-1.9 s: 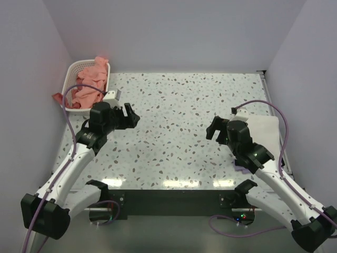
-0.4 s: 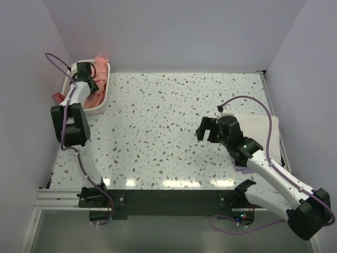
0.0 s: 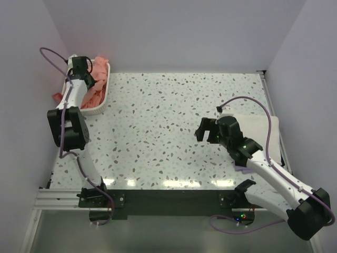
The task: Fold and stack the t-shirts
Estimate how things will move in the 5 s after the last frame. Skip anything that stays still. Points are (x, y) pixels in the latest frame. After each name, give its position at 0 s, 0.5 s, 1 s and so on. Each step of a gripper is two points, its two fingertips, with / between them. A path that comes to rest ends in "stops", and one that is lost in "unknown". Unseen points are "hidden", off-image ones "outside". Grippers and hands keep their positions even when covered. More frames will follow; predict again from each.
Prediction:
salmon pink t-shirt: (93, 81) (101, 68) (128, 97) (150, 122) (165, 129) (160, 130) (159, 130) (161, 131) (173, 133) (179, 138) (179, 141)
robot's left gripper: (89, 85)/(89, 85) (93, 31)/(93, 31) (125, 50)/(125, 50) (187, 116)/(187, 116) (205, 113)/(209, 113) (135, 106)/(141, 103) (116, 119)/(121, 116) (119, 131)/(124, 128) (119, 139)/(126, 135) (130, 134)/(140, 129) (134, 138)/(144, 134)
robot's right gripper: (196, 132)/(213, 133) (195, 128)/(213, 129) (194, 121)/(211, 122) (193, 131)/(208, 132) (194, 137)/(207, 139) (174, 133)/(187, 133) (165, 132)/(179, 129) (184, 131)/(184, 131) (213, 148)/(213, 148) (207, 163)/(208, 163) (207, 165)/(207, 165)

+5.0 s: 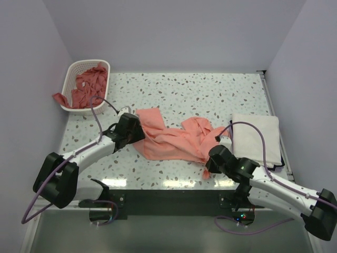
salmon pink t-shirt: (179, 141) (179, 141) (179, 141) (179, 141) (180, 141) (177, 142) (173, 144) (173, 144) (173, 144) (175, 138) (177, 125)
robot's left gripper: (134, 138)/(144, 134) (136, 139)/(142, 137) (138, 137)/(144, 136) (140, 139)/(140, 138) (132, 138)/(132, 138) (119, 153)/(119, 153) (119, 152)/(119, 152) (120, 151)/(120, 151) (120, 150)/(120, 150) (120, 128)/(120, 128) (96, 82)/(96, 82)
robot's right gripper: (207, 165)/(207, 165) (206, 165)/(207, 165) (207, 165)/(207, 165) (207, 165)/(207, 165) (207, 165)/(207, 165) (205, 164)/(213, 165) (192, 156)/(203, 155) (191, 155)/(203, 154) (201, 153)/(201, 153) (215, 136)/(215, 136) (265, 102)/(265, 102)

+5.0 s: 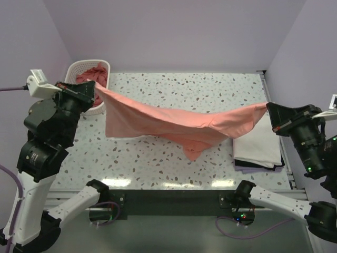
salmon pink t-shirt: (177, 124) (170, 118) (167, 82) (172, 64) (174, 111) (169, 117) (170, 117) (170, 117) (170, 114) (169, 112) (169, 110)
robot's left gripper: (94, 80)/(94, 80) (114, 59)/(114, 59) (109, 15)/(109, 15) (104, 59)/(104, 59) (108, 129)/(108, 129) (96, 141)/(96, 141) (98, 141)/(98, 141) (112, 127)/(112, 127) (111, 121)/(111, 121) (105, 121)/(105, 121) (105, 121)/(105, 121)
robot's right gripper: (267, 101)/(267, 101) (214, 61)/(214, 61) (221, 14)/(221, 14) (225, 75)/(225, 75) (217, 140)/(217, 140) (217, 152)/(217, 152) (221, 159)/(221, 159) (219, 144)/(219, 144) (216, 124)/(216, 124) (216, 117)/(216, 117) (220, 113)/(220, 113)

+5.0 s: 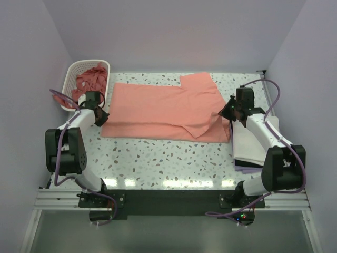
robot's left gripper: (105, 121)/(105, 121) (106, 117)/(106, 117) (107, 116)/(109, 113) (108, 117)/(115, 110) (118, 129)/(124, 123) (118, 131)/(123, 125) (119, 130)/(125, 124) (120, 127)/(125, 122) (120, 125)/(125, 119) stops
robot's right gripper: (220, 113)/(220, 113) (221, 113)/(221, 113) (220, 115)/(220, 115) (216, 115)/(223, 119) (202, 132)/(209, 135) (201, 129)/(207, 132) (200, 128)/(206, 132) (200, 129)/(205, 133) (202, 129)/(203, 130) (200, 119)/(201, 119) (195, 112)/(196, 112)

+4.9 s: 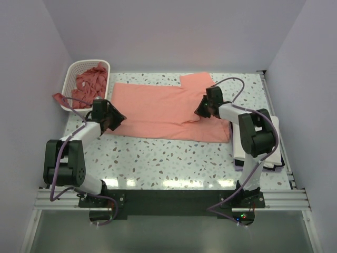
salmon pink t-shirt: (169, 110) (169, 110) (169, 110) (169, 110) (169, 110) (169, 110) (169, 111) (168, 120) (166, 124) stops
robot's left gripper: (120, 123)/(125, 118) (120, 123)/(125, 118) (121, 120)/(125, 115) (121, 120)/(125, 115) (121, 118)/(125, 113) (117, 126)/(121, 121) (113, 133)/(116, 129) (109, 142)/(112, 138) (107, 151)/(111, 146) (114, 130)/(120, 125) (117, 127)/(123, 124)
robot's right gripper: (195, 112)/(196, 113) (191, 104)/(198, 107) (205, 112)/(207, 113) (193, 116)/(196, 117) (184, 109)/(192, 110) (192, 108)/(202, 110) (202, 130)/(213, 134) (204, 143)/(215, 147) (209, 154)/(220, 159) (202, 121)/(212, 125) (203, 122)/(212, 126)

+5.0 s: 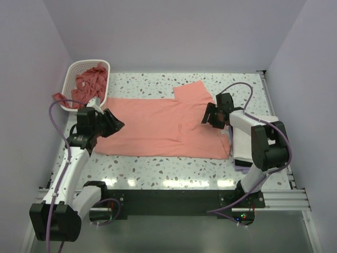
robot's left gripper: (117, 127)/(123, 124) (117, 130)/(124, 127) (118, 132)/(124, 129) (118, 132)/(124, 129) (118, 132)/(124, 129) (118, 132)/(125, 129) (118, 132)/(125, 129) (118, 132)/(125, 129) (118, 132)/(125, 129) (117, 129)/(124, 126) (115, 100)/(120, 96)
robot's right gripper: (202, 122)/(212, 126) (205, 120)/(211, 122) (206, 114)/(210, 115) (204, 118)/(208, 118) (205, 118)/(207, 118) (207, 118)/(210, 119) (207, 119)/(209, 119) (208, 119)/(208, 119) (209, 115)/(209, 115) (207, 115)/(214, 117) (197, 96)/(205, 98)

